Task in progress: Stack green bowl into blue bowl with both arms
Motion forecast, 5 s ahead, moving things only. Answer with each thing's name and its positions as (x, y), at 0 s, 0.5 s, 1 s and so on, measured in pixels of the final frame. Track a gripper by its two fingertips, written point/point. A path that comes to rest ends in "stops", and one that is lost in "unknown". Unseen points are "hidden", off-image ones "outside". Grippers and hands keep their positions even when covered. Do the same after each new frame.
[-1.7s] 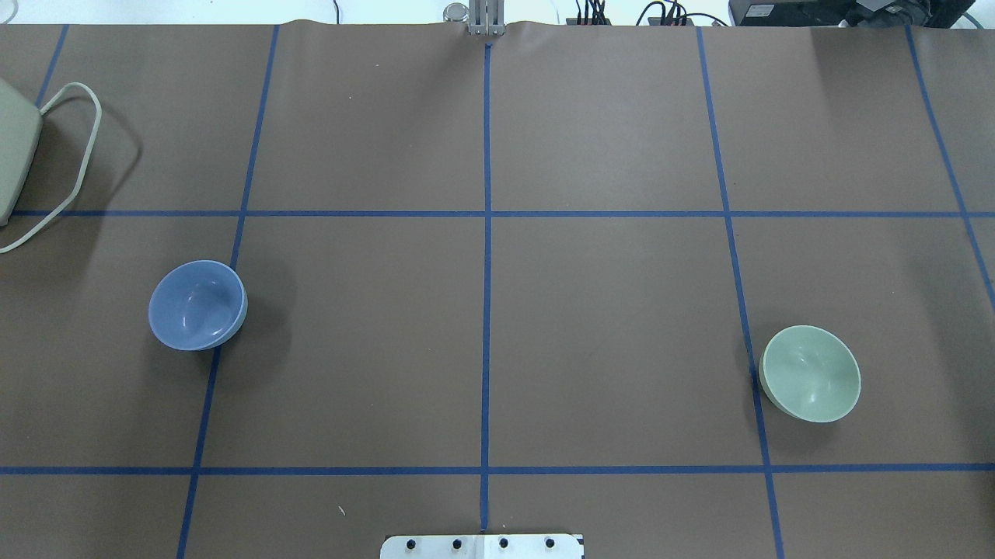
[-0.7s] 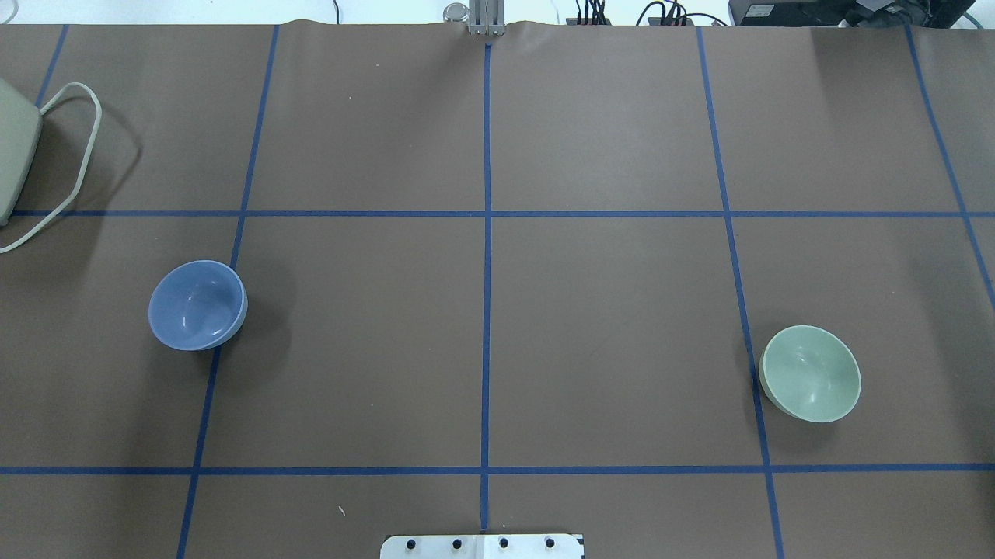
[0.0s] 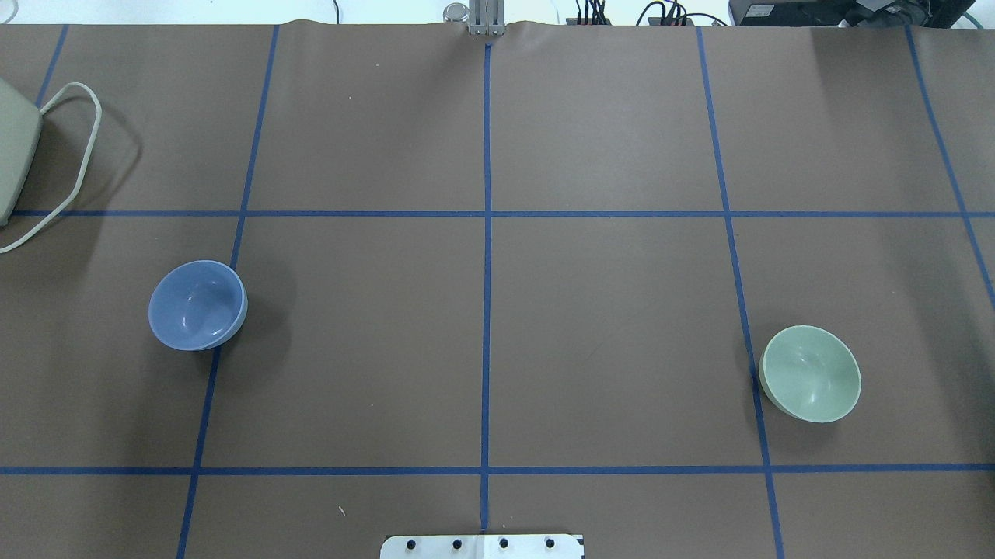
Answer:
blue bowl: (197, 304) (197, 304) (197, 304) (197, 304) (197, 304) (201, 304) (227, 297) (335, 267) (413, 276) (479, 298) (483, 303)
robot's left gripper: outside outside outside/(39, 227) (89, 268)/(138, 277) (137, 285)/(182, 296) (171, 295)/(179, 297) (194, 292)/(196, 293) (291, 260)/(293, 260) (416, 281)/(418, 282) (446, 299)/(448, 300) (446, 300)/(450, 300)

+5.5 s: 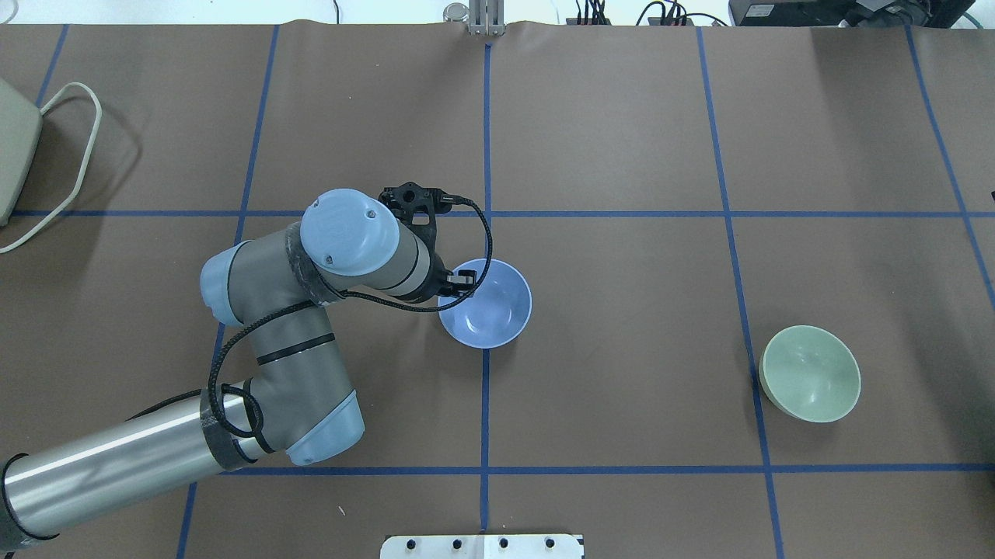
green bowl: (810, 373) (810, 373) (810, 373) (810, 373) (810, 373) (812, 376) (802, 363) (769, 317) (707, 269) (559, 250) (490, 285)
robot's left gripper: (428, 288)/(465, 290) (323, 238)/(382, 246) (106, 160)/(163, 182) outside outside outside outside outside outside stops
robot's right gripper: outside (939, 198)/(993, 183) (851, 236)/(905, 231) (832, 308)/(889, 299) (830, 351)/(883, 338) (837, 369)/(865, 360) (850, 369)/(854, 368) (828, 340)/(831, 340) (758, 254)/(762, 254) (605, 252)/(608, 252) (528, 294)/(531, 294)

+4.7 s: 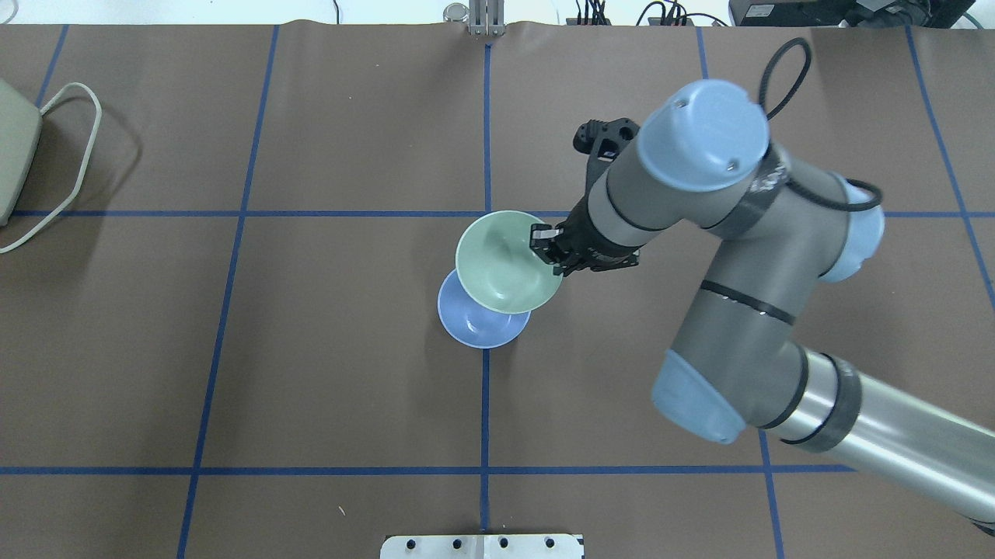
green bowl: (508, 261) (479, 299) stops
robot's right gripper: (562, 267)/(566, 268) (524, 305)/(527, 305) (526, 314)/(529, 315) (528, 307)/(531, 307) (528, 304)/(531, 305) (524, 304)/(527, 304) (527, 305)/(531, 306) (520, 280)/(557, 283) (598, 187)/(659, 187) (771, 130)/(830, 121) outside

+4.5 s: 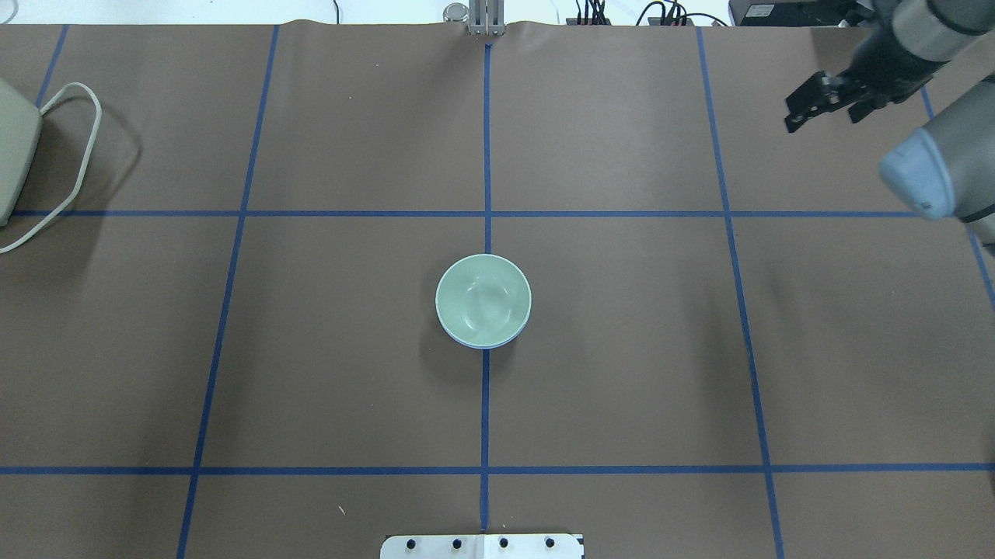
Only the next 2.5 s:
robot's right gripper: (793, 128)/(853, 118) outside outside outside stops

